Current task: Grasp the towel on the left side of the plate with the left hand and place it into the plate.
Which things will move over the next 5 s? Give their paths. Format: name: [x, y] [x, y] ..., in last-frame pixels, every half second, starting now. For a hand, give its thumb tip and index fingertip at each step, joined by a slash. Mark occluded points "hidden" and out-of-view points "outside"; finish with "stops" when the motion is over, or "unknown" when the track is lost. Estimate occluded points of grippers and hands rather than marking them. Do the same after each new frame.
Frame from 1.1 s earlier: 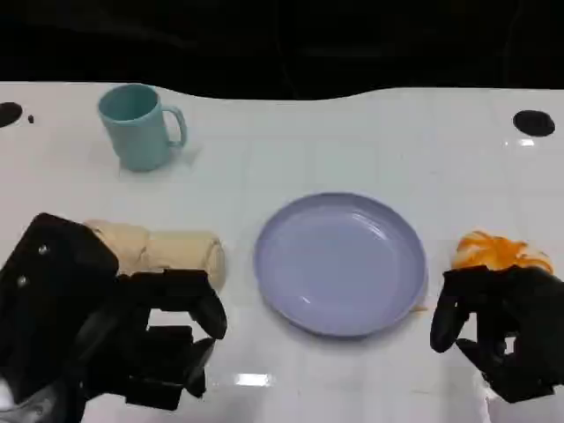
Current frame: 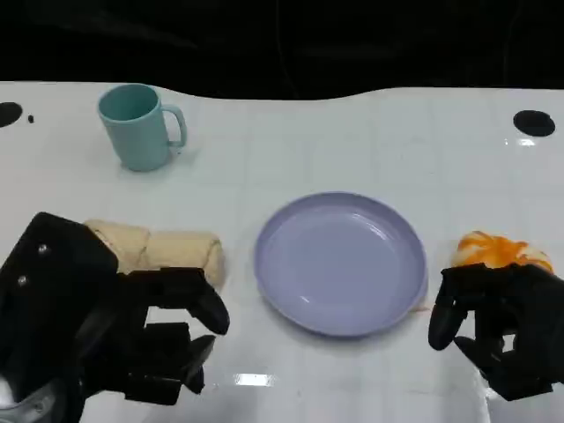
rolled beige towel: [149, 256] [149, 256] [149, 256] [149, 256] [148, 256] [147, 257] [186, 226] [233, 197] [268, 215] [302, 233] [330, 248]
left robot hand: [213, 337]/[224, 332] [209, 315]/[229, 260] [164, 299]/[189, 199] [157, 288]/[183, 212] [153, 280]/[178, 223] [152, 276]/[174, 233] [189, 253]/[212, 204] [234, 234]/[259, 176] [266, 248]/[301, 182] [298, 261]/[343, 187] [323, 272]/[371, 195]
right robot hand: [456, 338]/[436, 347] [451, 337]/[432, 345] [447, 338]/[427, 345] [446, 338]/[427, 345] [445, 338]/[426, 346] [444, 339]/[426, 347] [445, 340]/[426, 348] [445, 340]/[426, 349] [443, 342]/[425, 350] stops

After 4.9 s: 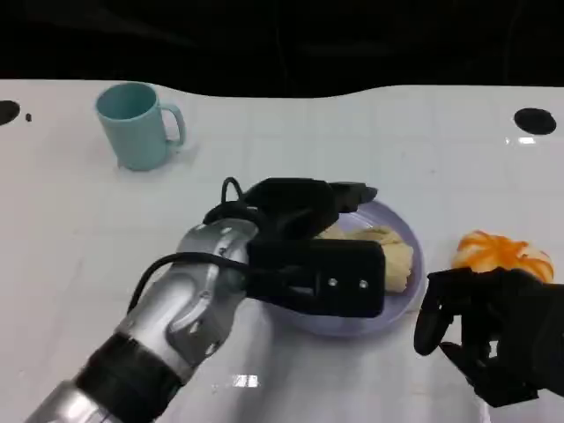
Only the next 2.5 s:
left robot hand: [323, 271]/[376, 192] [320, 274]/[352, 208] [278, 287]/[308, 263] [228, 318]/[253, 317] [205, 335]/[226, 336] [204, 331]/[225, 332]

